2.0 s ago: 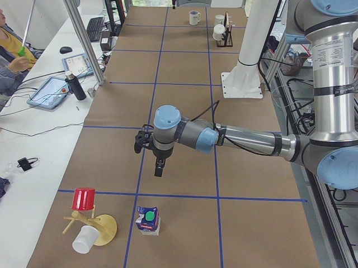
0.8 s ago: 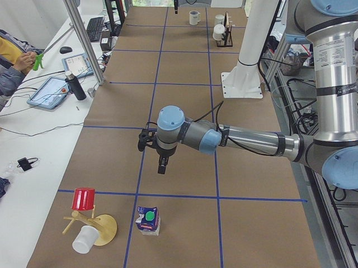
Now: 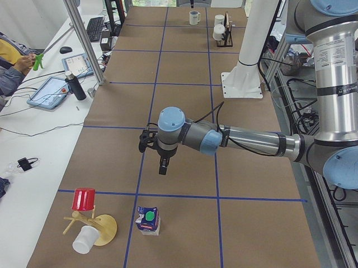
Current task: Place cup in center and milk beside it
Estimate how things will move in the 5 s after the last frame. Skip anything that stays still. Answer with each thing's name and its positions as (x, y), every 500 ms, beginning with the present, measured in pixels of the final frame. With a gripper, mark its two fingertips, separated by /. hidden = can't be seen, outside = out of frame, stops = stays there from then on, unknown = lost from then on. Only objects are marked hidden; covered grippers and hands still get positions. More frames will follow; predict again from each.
white mug: (195, 18) (194, 18) (193, 17) (189, 20) (181, 27) (172, 38) (157, 66) (155, 73) (152, 79) (151, 83) (151, 83)
left gripper: (162, 175)/(164, 165) (162, 174)/(164, 164) (162, 174)/(164, 163) (162, 173)/(164, 163) (162, 172)/(164, 163) (162, 172)/(164, 162) (161, 174)/(164, 164) (153, 198)/(157, 187) (145, 223)/(151, 210) (142, 237)/(147, 222) (144, 239)/(147, 224)
right gripper: (192, 8)/(192, 6) (194, 10)/(194, 8) (192, 12)/(192, 10) (188, 16)/(188, 14) (181, 22)/(180, 20) (172, 33)/(171, 31) (159, 59)/(158, 58) (154, 55)/(158, 53) (149, 50)/(158, 48) (151, 43)/(161, 40) (159, 34)/(167, 30)

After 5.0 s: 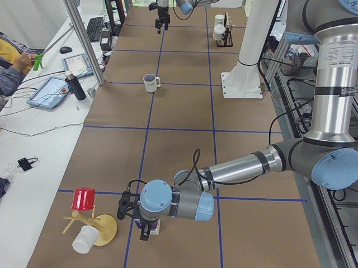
blue milk carton with green cap: (148, 221) (148, 221) (148, 221) (148, 221) (146, 208) (138, 167) (136, 128) (146, 89) (148, 84) stops
left gripper: (144, 240)/(147, 224) (143, 233)/(146, 218) (140, 236)/(144, 221) (143, 236)/(145, 221) (142, 219)/(144, 207) (133, 169)/(135, 160) (132, 122)/(134, 116) (143, 81)/(145, 76) (145, 76)/(146, 71) (146, 77)/(148, 72) (149, 88)/(150, 82)
right gripper: (159, 34)/(167, 30) (159, 34)/(167, 30) (160, 35)/(168, 31) (160, 32)/(168, 28) (162, 27)/(169, 23) (168, 17)/(172, 14) (172, 11)/(174, 8) stops

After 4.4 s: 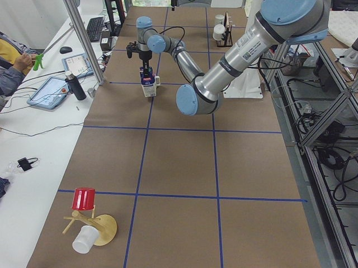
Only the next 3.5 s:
left gripper: (146, 74)/(147, 70) (148, 85)/(149, 79) (150, 96)/(152, 89) (152, 108)/(154, 100) (149, 126)/(152, 118) (146, 144)/(151, 136) (144, 156)/(150, 148) (143, 157)/(150, 148)

